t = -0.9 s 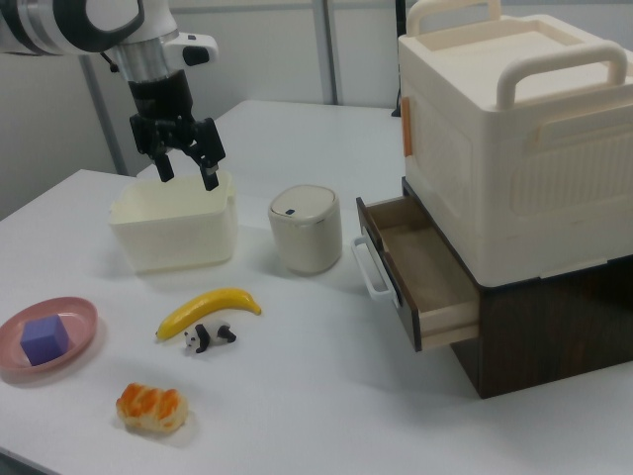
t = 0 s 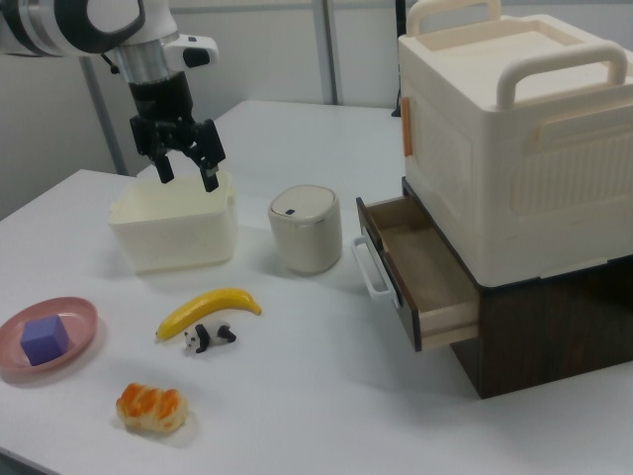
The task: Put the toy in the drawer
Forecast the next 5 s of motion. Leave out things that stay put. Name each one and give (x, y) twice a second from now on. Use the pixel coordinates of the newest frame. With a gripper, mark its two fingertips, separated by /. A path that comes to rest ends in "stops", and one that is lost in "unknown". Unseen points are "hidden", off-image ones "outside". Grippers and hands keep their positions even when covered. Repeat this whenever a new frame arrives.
gripper: (214, 190)/(173, 183) (214, 190)/(173, 183) (214, 191)/(174, 184) (215, 192)/(174, 185) (218, 197)/(178, 189) (223, 208)/(183, 201) (226, 225)/(186, 216) (224, 256)/(186, 245) (223, 298)/(192, 282) (222, 326)/(199, 306) (221, 338)/(207, 325)

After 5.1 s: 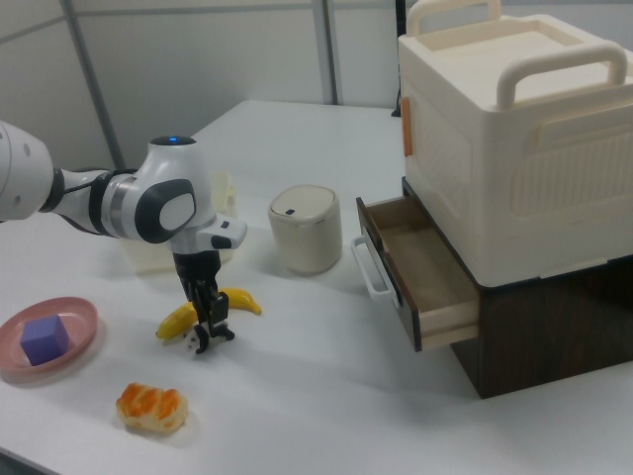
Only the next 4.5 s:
black and white panda toy: (209, 337) (228, 300) (248, 263) (280, 235) (344, 229) (398, 236) (440, 254) (427, 258) (419, 260) (419, 260)
gripper: (220, 337)/(209, 327) (219, 331)/(210, 324) (235, 272)/(222, 269) (295, 221)/(278, 223) (356, 216)/(337, 221) (405, 219)/(386, 226) (409, 209)/(369, 223) (342, 197)/(299, 203) (266, 199)/(227, 193) (233, 193)/(197, 186)

